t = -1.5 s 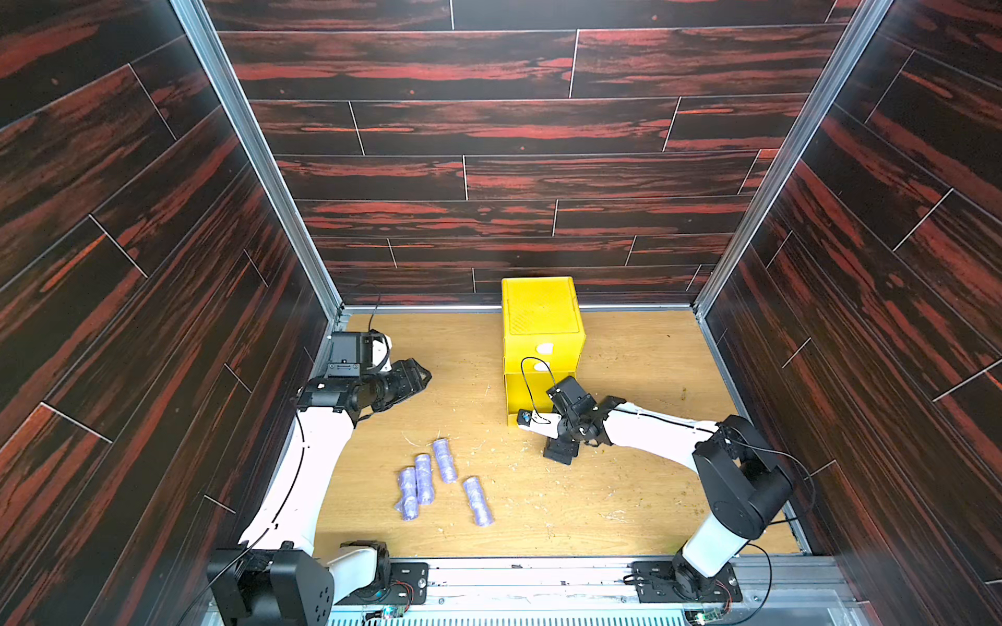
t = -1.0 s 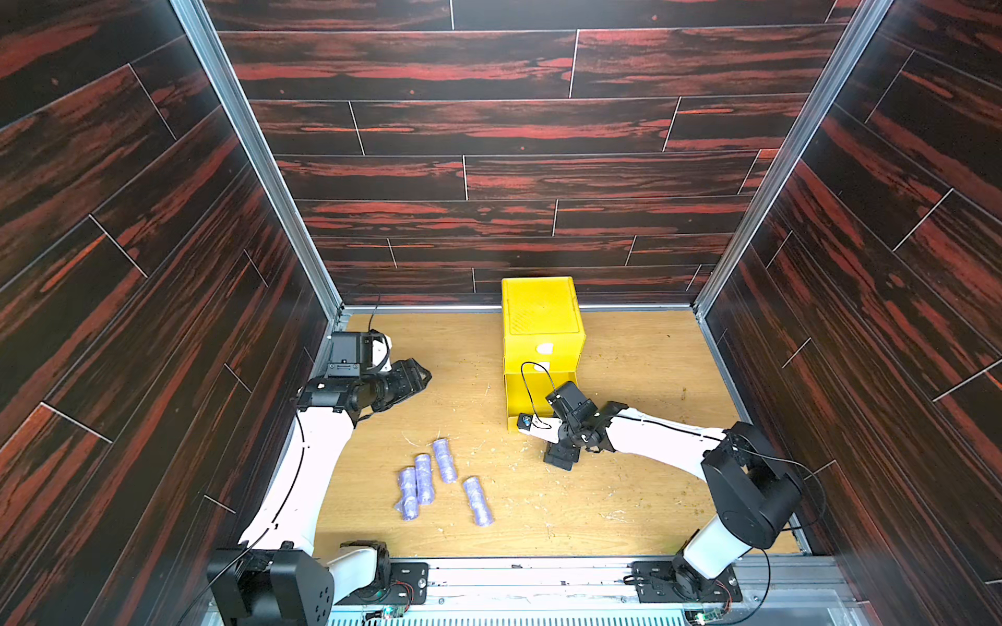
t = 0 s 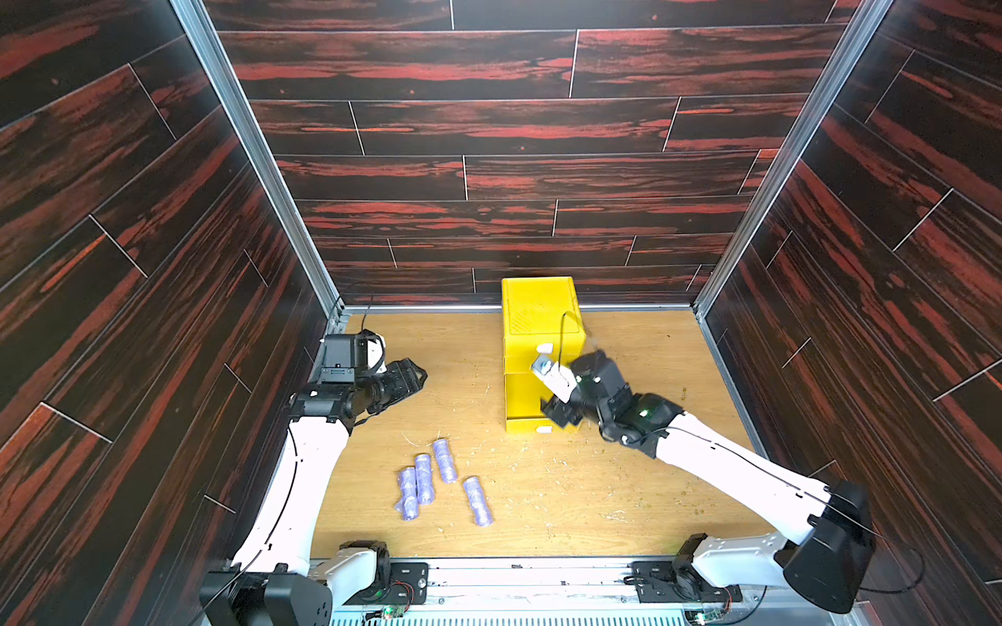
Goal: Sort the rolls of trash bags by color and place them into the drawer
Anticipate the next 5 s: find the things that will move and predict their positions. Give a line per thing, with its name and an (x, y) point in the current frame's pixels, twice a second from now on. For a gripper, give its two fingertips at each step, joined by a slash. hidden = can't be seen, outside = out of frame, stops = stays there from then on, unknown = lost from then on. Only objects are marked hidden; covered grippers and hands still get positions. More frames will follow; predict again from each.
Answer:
purple trash bag roll: (478, 501) (478, 501) (478, 501) (478, 501) (480, 501) (479, 500) (491, 474) (510, 435) hidden hidden hidden
left gripper: (421, 368)/(426, 379) (434, 417)/(452, 419) (446, 466)/(479, 460) (459, 515)/(506, 501) (461, 517)/(503, 505) (463, 514)/(495, 504) (478, 484)/(501, 479) (502, 437)/(513, 442) (520, 417)/(521, 430) (540, 402)/(540, 415) (542, 392)/(542, 404)
right gripper: (543, 410)/(562, 426) (569, 388)/(579, 408) (595, 366)/(596, 391) (622, 344)/(614, 374) (620, 344)/(612, 374) (618, 347)/(610, 377) (619, 349)/(611, 379) (627, 348)/(619, 379) stops

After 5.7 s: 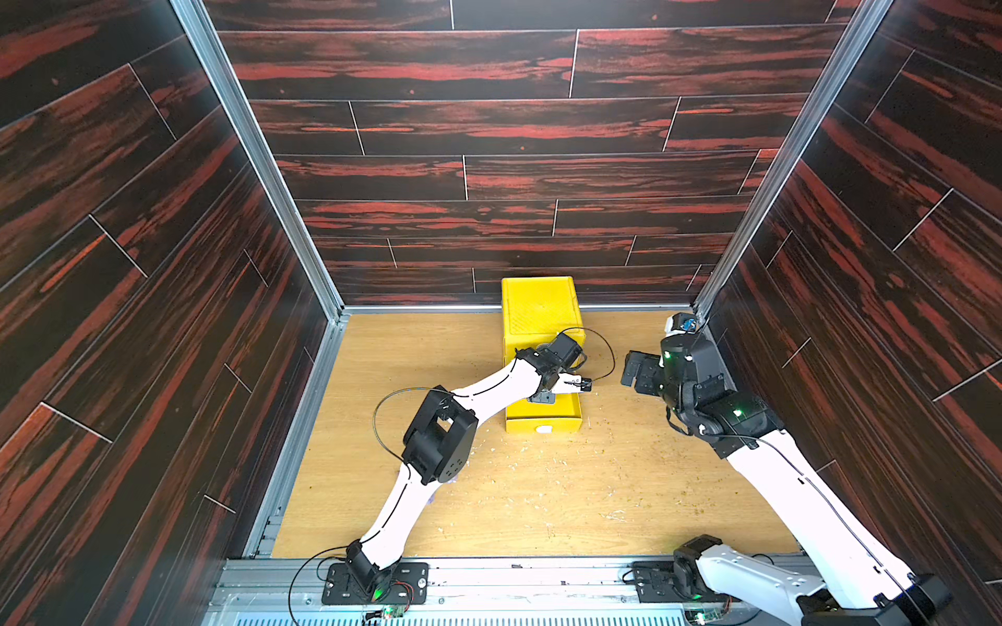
purple trash bag roll: hidden (445, 459) (445, 459) (445, 459) (445, 459) (445, 459) (446, 459) (449, 458) (468, 444) hidden hidden
left gripper: (542, 385)/(542, 402) (538, 377)/(539, 397) (487, 362)/(501, 381) (389, 381)/(423, 388) (308, 419)/(349, 403) (297, 445)/(336, 418) stops
right gripper: (629, 352)/(623, 383) (629, 352)/(623, 383) (628, 353)/(624, 385) (548, 410)/(562, 439) (454, 469)/(471, 496) (416, 461)/(433, 483) (427, 468)/(446, 472) (441, 471)/(461, 461) (477, 448)/(491, 443) (531, 427)/(529, 436) (543, 419)/(539, 432)

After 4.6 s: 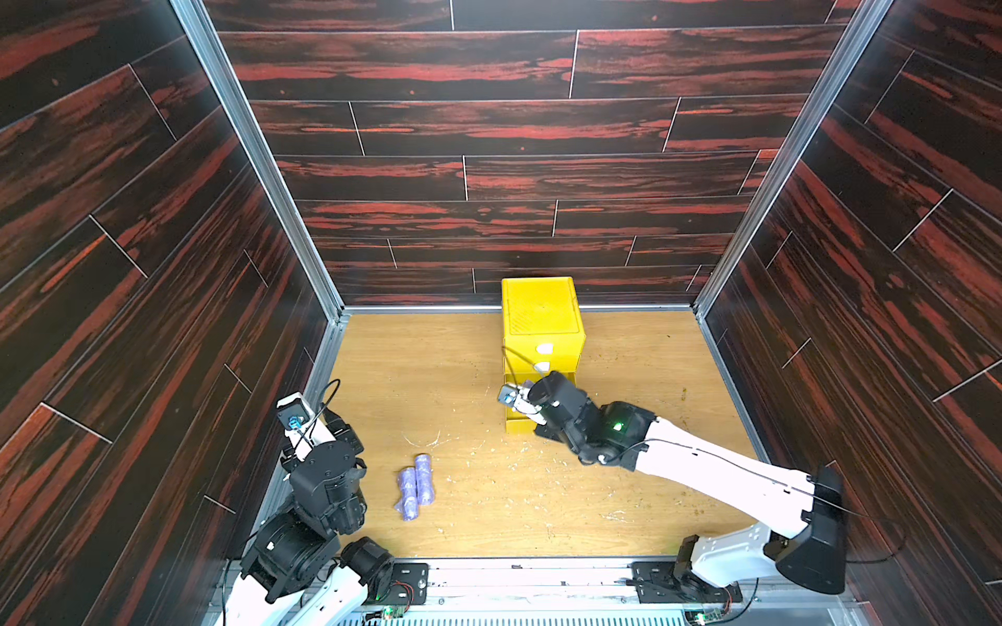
left gripper: (297, 444)/(335, 418) (295, 446)/(333, 418) (292, 447)/(331, 418) (289, 448)/(328, 418) (288, 448)/(327, 419) (287, 449)/(326, 419) (286, 449)/(326, 419) (286, 449)/(326, 419) (286, 449)/(326, 419) (294, 442)/(334, 414) (335, 423)/(379, 403)
right gripper: (542, 423)/(537, 435) (543, 418)/(540, 431) (545, 414)/(543, 427) (546, 409)/(544, 423) (544, 404)/(542, 418) (542, 399)/(541, 413) (541, 397)/(539, 411) (543, 398)/(541, 413) (540, 390)/(539, 409) (548, 381)/(548, 404) (577, 349)/(584, 380)

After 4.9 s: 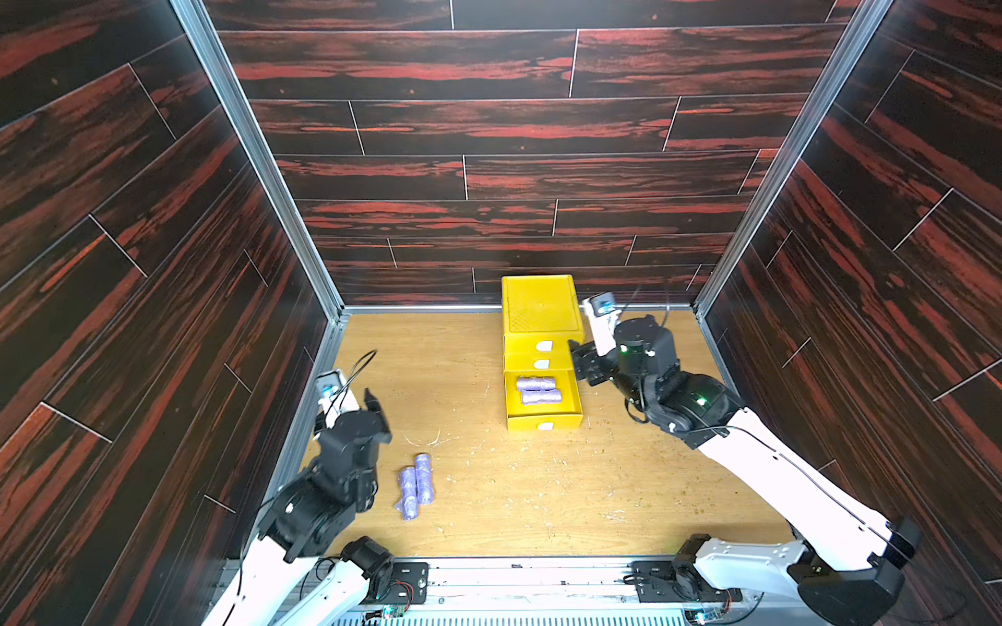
purple trash bag roll: (424, 479) (424, 479) (424, 479) (424, 479) (424, 479) (424, 479) (425, 479) (444, 444) (482, 387) (521, 383) (523, 394)
left gripper: (326, 415)/(370, 393) (373, 456)/(416, 444) (401, 495)/(446, 487) (406, 487)/(451, 477) (406, 487)/(448, 477) (406, 486)/(448, 476) (407, 483)/(445, 476) (429, 448)/(457, 446) (470, 394)/(487, 401) (503, 383)/(510, 398) (518, 388)/(520, 402)
right gripper: (571, 347)/(581, 379) (597, 356)/(598, 386) (611, 363)/(607, 391) (609, 363)/(606, 391) (607, 365)/(606, 394) (607, 365)/(606, 394) (607, 366)/(606, 395) (608, 367)/(607, 397) (611, 368)/(609, 399) (618, 366)/(615, 398) (620, 368)/(617, 399)

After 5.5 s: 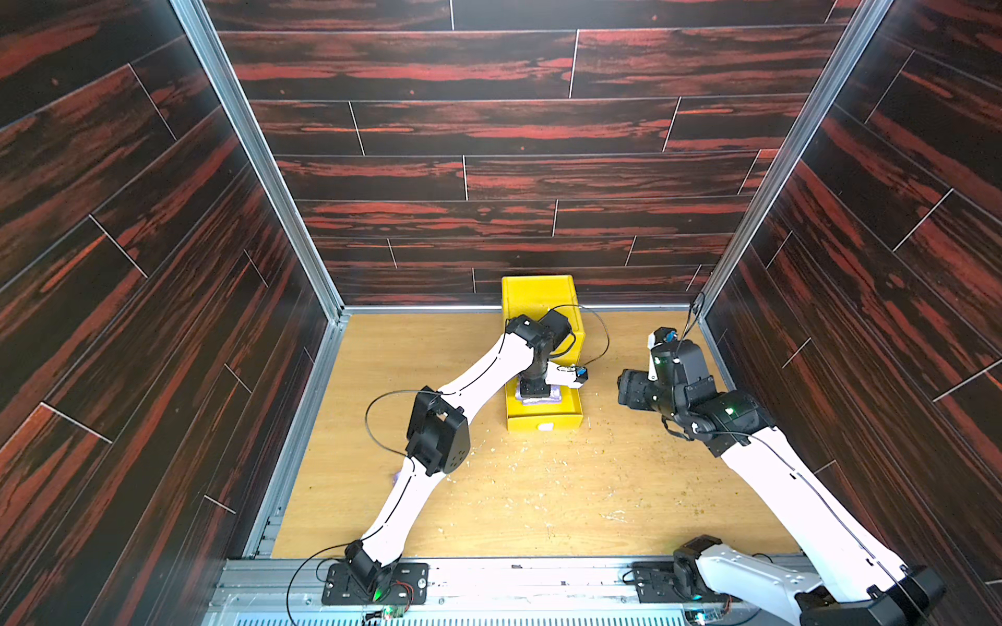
left gripper: (534, 385)/(535, 399) (536, 394)/(537, 408) (536, 400)/(536, 413) (536, 403)/(536, 415) (539, 396)/(539, 409) (538, 386)/(538, 401) (535, 385)/(535, 404) (532, 384)/(533, 404) (529, 382)/(531, 404) (439, 389)/(464, 411) (344, 405)/(396, 403)
right gripper: (623, 371)/(620, 404) (624, 371)/(621, 404) (625, 371)/(622, 404) (625, 371)/(622, 404) (625, 371)/(622, 404) (625, 371)/(622, 404) (625, 371)/(622, 404) (625, 371)/(622, 404) (625, 371)/(622, 404) (624, 373)/(620, 405) (546, 412)/(556, 441)

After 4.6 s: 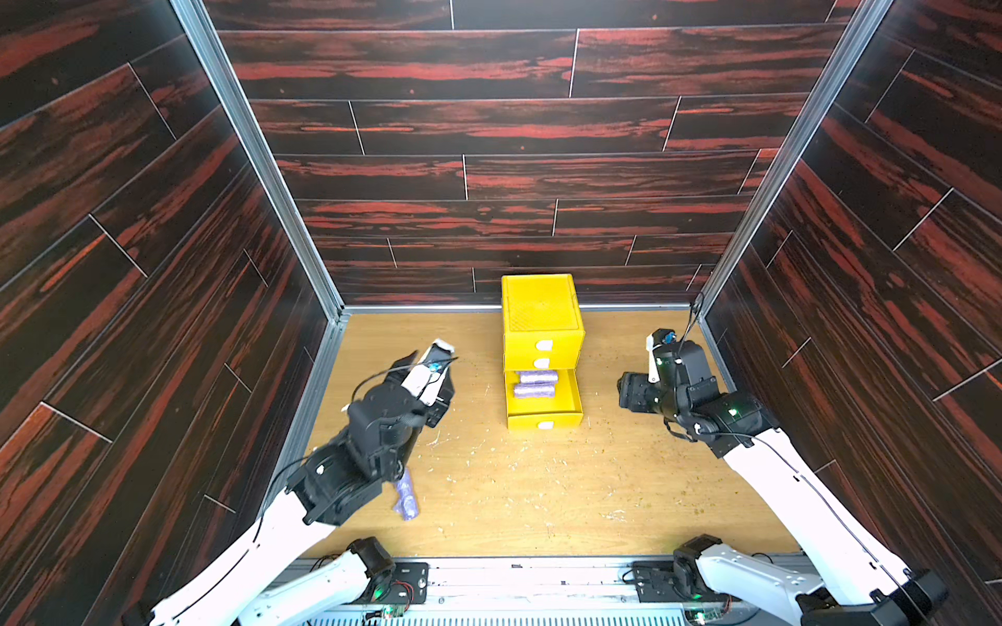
left gripper: (407, 391)/(440, 413) (321, 410)/(380, 399) (285, 419)/(343, 388) (277, 437)/(337, 396) (281, 435)/(340, 396) stops
right gripper: (623, 374)/(620, 405) (518, 426)/(532, 454) (415, 487)/(431, 513) (387, 490)/(401, 516) (384, 489)/(398, 516) (391, 507)/(419, 500) (399, 509)/(422, 496) (397, 506)/(420, 492) (398, 509)/(420, 495) (404, 493)/(423, 484) (517, 407)/(532, 423)

